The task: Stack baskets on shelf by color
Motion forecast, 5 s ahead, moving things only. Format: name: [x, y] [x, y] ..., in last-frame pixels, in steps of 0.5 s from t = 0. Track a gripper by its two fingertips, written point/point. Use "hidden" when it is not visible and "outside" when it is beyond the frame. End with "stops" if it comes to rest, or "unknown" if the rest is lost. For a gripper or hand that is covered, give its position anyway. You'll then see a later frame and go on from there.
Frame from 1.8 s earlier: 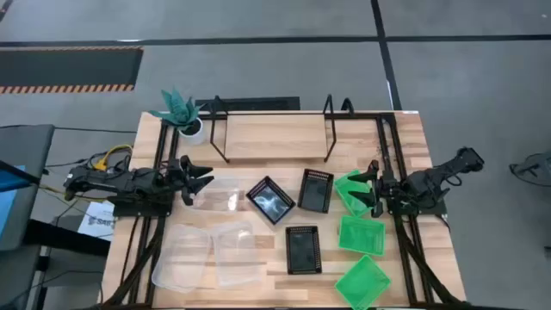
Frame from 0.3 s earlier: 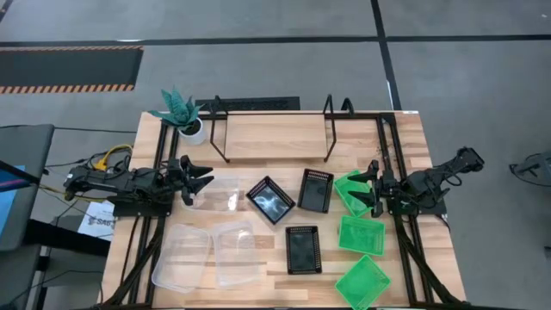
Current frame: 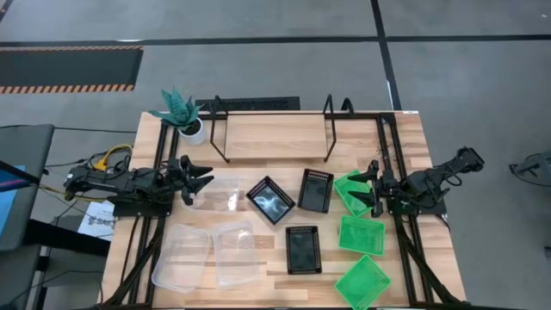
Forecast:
robot's left gripper: [213, 170]/[214, 177] [212, 169]/[214, 176] [210, 163]/[211, 167] [199, 152]/[195, 155] [209, 148]/[208, 151] [211, 141]/[211, 144] [216, 145]/[214, 150] [223, 155]/[226, 161] [230, 168]/[235, 174] [230, 175]/[236, 182] [230, 175]/[236, 182]
robot's right gripper: [347, 192]/[347, 177] [347, 192]/[347, 177] [347, 192]/[347, 177] [347, 192]/[347, 177] [358, 180]/[354, 168] [367, 173]/[360, 163] [374, 159]/[370, 148] [354, 170]/[361, 159] [356, 189]/[368, 182] [357, 197]/[370, 190] [347, 207]/[359, 198]

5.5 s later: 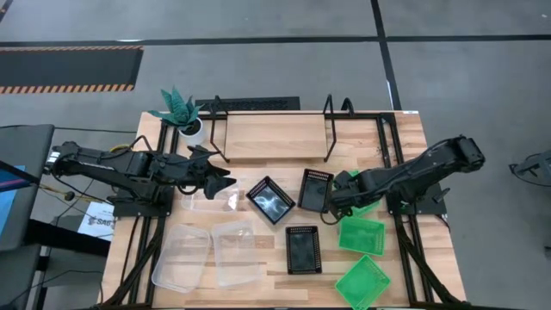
green plastic basket: [356, 193] [357, 192] [360, 191] [363, 189] [370, 177] [369, 161] [338, 135] [309, 115] [296, 118] [302, 124] [304, 125]
robot's right gripper: [343, 202]/[354, 193] [342, 205]/[354, 197] [350, 204]/[353, 202] [355, 199]/[356, 198] [360, 187]/[361, 187] [361, 173]/[361, 173] [337, 145]/[337, 145] [303, 133]/[304, 132] [292, 134]/[293, 133] [295, 138]/[296, 137] [289, 138]/[297, 135]

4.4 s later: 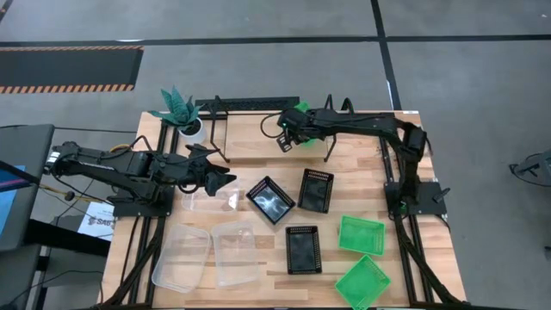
green plastic basket: [301, 124] [304, 125] [306, 126] [308, 127] [307, 125] [305, 124] [303, 123] [306, 124] [310, 127] stops
robot's right gripper: [294, 137]/[295, 136] [291, 138]/[297, 136] [292, 140]/[300, 130] [306, 157]/[305, 145] [311, 154]/[309, 144] [314, 152]/[312, 143] [313, 139]/[311, 131] [313, 141]/[310, 133] [311, 144]/[312, 143] [307, 150]/[307, 149] [307, 150]/[307, 144]

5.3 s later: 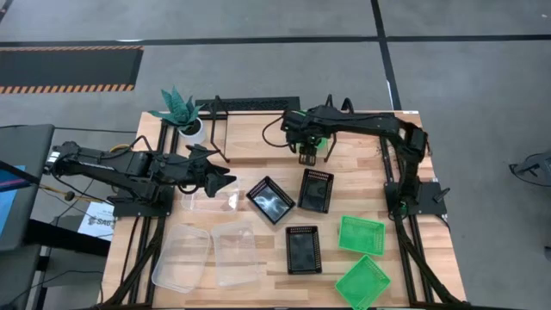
green plastic basket: [362, 235] [362, 235] [362, 235] [362, 235] [361, 232] [359, 226] [353, 220] [337, 182] [317, 126] [313, 118] [313, 122]
robot's right gripper: [306, 150]/[308, 139] [331, 184]/[340, 177] [342, 226]/[355, 224] [337, 236]/[350, 234] [337, 230]/[345, 228] [340, 228]/[341, 228] [349, 222]/[349, 222] [344, 179]/[344, 179] [321, 132]/[321, 132] [314, 128]/[314, 128] [311, 133]/[311, 133]

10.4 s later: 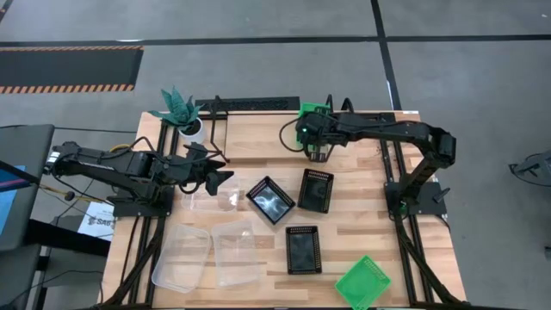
robot's right gripper: [311, 136]/[311, 133] [309, 140]/[310, 135] [311, 136]/[312, 132] [311, 134]/[311, 134] [310, 134]/[310, 133] [312, 139]/[312, 137] [308, 140]/[310, 132] [302, 146]/[304, 136] [307, 150]/[310, 140] [307, 155]/[308, 147] [309, 149]/[309, 146]

